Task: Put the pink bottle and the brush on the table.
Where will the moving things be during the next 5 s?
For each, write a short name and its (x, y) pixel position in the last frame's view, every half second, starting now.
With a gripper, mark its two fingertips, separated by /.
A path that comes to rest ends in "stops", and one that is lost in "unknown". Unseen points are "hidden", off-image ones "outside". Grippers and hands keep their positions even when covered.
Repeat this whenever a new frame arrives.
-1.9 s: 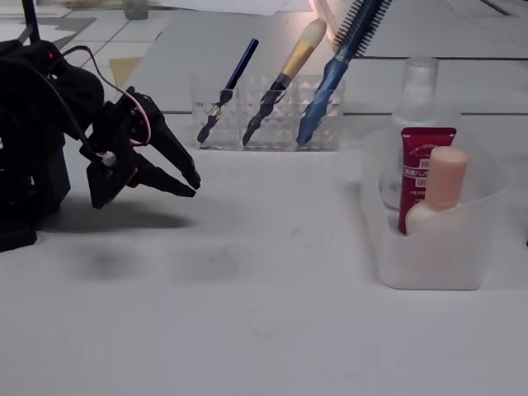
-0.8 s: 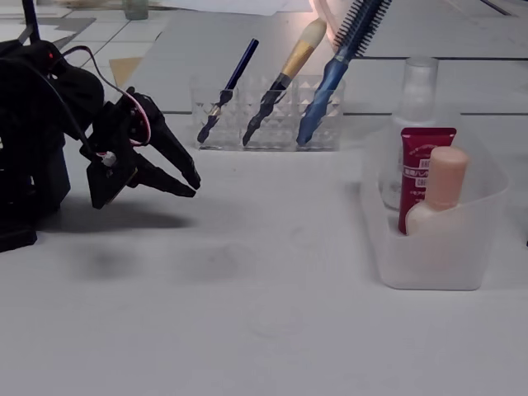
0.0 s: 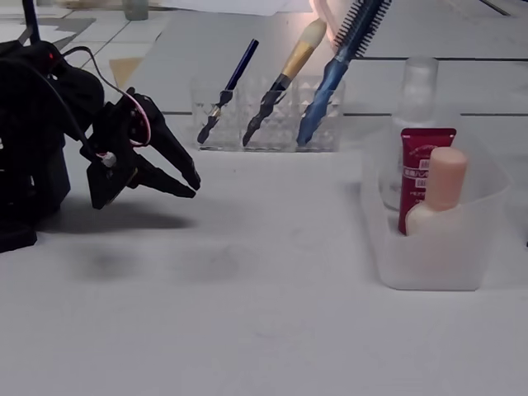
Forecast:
gripper: (195, 193)/(195, 193) (195, 193)/(195, 193) (195, 193)/(195, 193) (195, 192)/(195, 192) (195, 192)/(195, 192) (193, 195)/(193, 195) (197, 164)/(197, 164) (203, 133)/(203, 133) (228, 125)/(228, 125) (263, 116)/(263, 116) (297, 127)/(297, 127)

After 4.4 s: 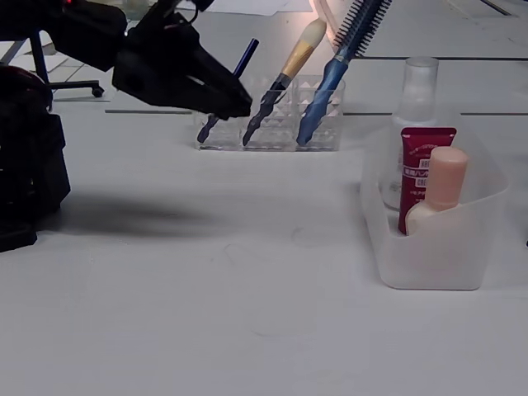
gripper: (250, 119)/(250, 119) (292, 118)/(292, 118) (325, 140)/(325, 140) (353, 142)/(353, 142) (381, 172)/(382, 163) (404, 181)/(405, 155) (436, 183)/(432, 155) (465, 183)/(455, 157) (477, 193)/(465, 167) (478, 202)/(469, 181) (474, 200)/(467, 187)

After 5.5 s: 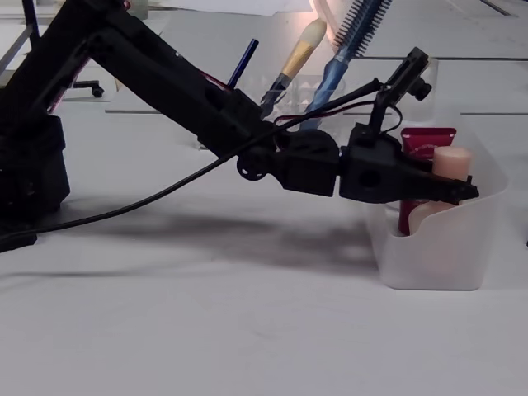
pink bottle: (441, 214) (432, 184) (423, 155) (415, 125) (351, 124) (283, 151) (216, 192) (155, 228) (95, 265) (68, 304) (59, 329)
gripper: (476, 193)/(471, 185) (473, 199)/(471, 188) (481, 139)/(479, 128) (452, 91)/(450, 82) (383, 87)/(383, 80) (310, 132)/(316, 125) (231, 193)/(246, 185) (158, 229)/(181, 221) (90, 249)/(121, 242) (48, 301)/(82, 293) (38, 335)/(71, 324)

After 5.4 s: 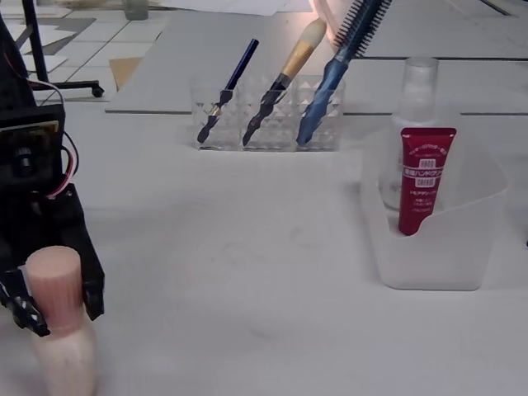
gripper: (38, 331)/(72, 320) (37, 329)/(72, 319) (41, 348)/(74, 337) (39, 353)/(83, 339) (40, 356)/(137, 325) (38, 346)/(166, 307) (34, 333)/(179, 295) (24, 297)/(178, 265) (31, 222)/(185, 199) (114, 181)/(219, 155) (216, 133)/(260, 110)

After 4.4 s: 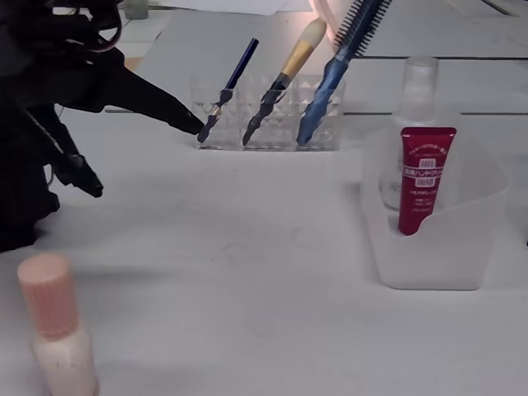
gripper: (96, 185)/(213, 160) (198, 142)/(255, 118) (272, 97)/(274, 79) (309, 63)/(283, 54) (315, 49)/(283, 45) (315, 52)/(282, 49) (323, 66)/(293, 55) (322, 79)/(296, 69) (323, 72)/(302, 63) (319, 73)/(311, 70) (317, 74)/(313, 72)

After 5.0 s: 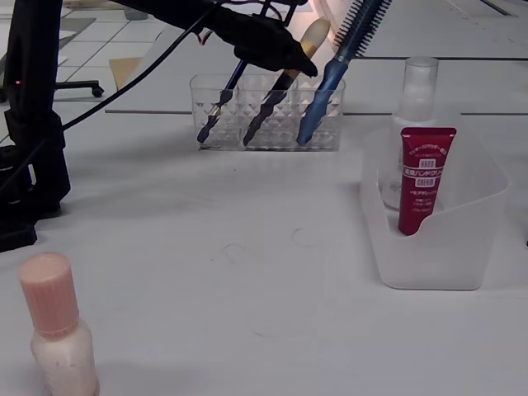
makeup brush with beige head: (286, 79) (284, 50) (281, 21) (270, 15) (248, 41) (209, 107) (171, 172) (141, 223) (112, 270) (108, 298) (120, 314)
gripper: (317, 74)/(313, 72) (316, 49)/(313, 48) (305, 10)/(302, 9) outside (288, 42)/(288, 40) (235, 115)/(236, 113) (207, 193)/(208, 191) (164, 264)/(167, 261) (153, 299)/(156, 296) (150, 334)/(152, 330) (171, 355)/(173, 350)

